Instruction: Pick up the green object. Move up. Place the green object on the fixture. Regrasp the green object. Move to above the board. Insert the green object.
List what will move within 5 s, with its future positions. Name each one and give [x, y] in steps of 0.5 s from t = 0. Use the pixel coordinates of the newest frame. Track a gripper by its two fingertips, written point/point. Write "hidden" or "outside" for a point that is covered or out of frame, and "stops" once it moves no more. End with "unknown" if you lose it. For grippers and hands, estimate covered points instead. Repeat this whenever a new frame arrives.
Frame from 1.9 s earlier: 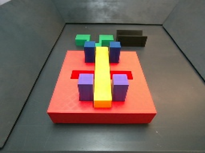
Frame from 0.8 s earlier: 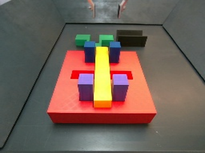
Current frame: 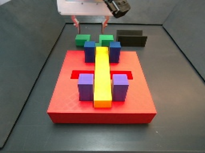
green arch-shaped block: [94, 42] [94, 42] [94, 42] [94, 42] [94, 42] [93, 42] [92, 43] [91, 43] [90, 39] [89, 35] [90, 30]
gripper: [102, 33]/[80, 32] [100, 37]/[79, 37] [102, 38]/[81, 39] [105, 43]/[84, 44] [104, 46]/[84, 47] [104, 47]/[84, 48] [98, 48]/[89, 48] [96, 48]/[87, 49] [95, 47]/[86, 47] [94, 48]/[85, 48] [94, 36]/[84, 36]

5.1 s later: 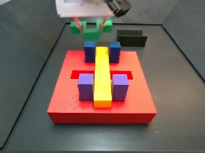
green arch-shaped block: [91, 29] [108, 16] [124, 3] [127, 0] [131, 0] [138, 0] [141, 0] [137, 0] [139, 5] [140, 10] [144, 14]
gripper: [96, 34]/[86, 34] [114, 18]/[103, 19] outside/[120, 2] outside outside outside outside outside outside [146, 4]/[136, 3] [150, 6]/[140, 7]

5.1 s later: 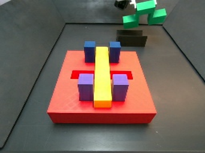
green arch-shaped block: [145, 15] [149, 15] [150, 17] [142, 18] [140, 23] [137, 29] [136, 32] stops
gripper: [150, 6]/[140, 8] [157, 6]/[146, 7] [158, 12]/[147, 12] [151, 13]/[141, 13] [149, 19]/[140, 19] [145, 26]/[136, 26] [147, 28]/[130, 28] [150, 22]/[129, 23] [156, 13]/[133, 13] [155, 20]/[132, 18] [155, 25]/[130, 23]

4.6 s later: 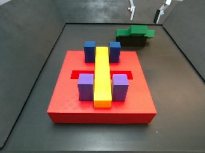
gripper: [155, 22]/[131, 19] [154, 25]/[130, 23] [151, 20]/[128, 19] [147, 11]/[124, 8] [154, 10]/[131, 6] [161, 13]/[137, 13] [166, 8]/[142, 14] [161, 19]/[138, 21] [160, 21]/[137, 20] [153, 25]/[132, 23] [147, 30]/[127, 28]

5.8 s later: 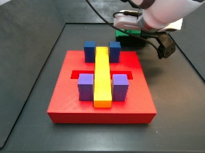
green arch-shaped block: [135, 32] [134, 31] [133, 30] [132, 27] [136, 14] hidden hidden hidden hidden [113, 3] [112, 20]
gripper: [144, 33]/[125, 31] [139, 31]/[131, 30] [138, 30]/[129, 29] [138, 28]/[129, 27] [143, 13]/[133, 12] outside outside outside outside outside [126, 1]/[107, 1]

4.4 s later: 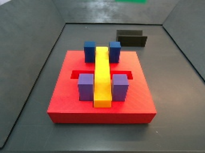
green arch-shaped block: [114, 0] [112, 17] [111, 34] [109, 44] [106, 50] [104, 56] [103, 59] [102, 62] [103, 62] [102, 64] [102, 73]
gripper: outside outside [120, 26]/[102, 26] [112, 42]/[96, 43] [109, 44]/[93, 45] [112, 49]/[96, 50] [111, 55]/[95, 56] [110, 57]/[95, 57] [111, 57]/[96, 56] [109, 58]/[95, 58] [108, 70]/[94, 69]

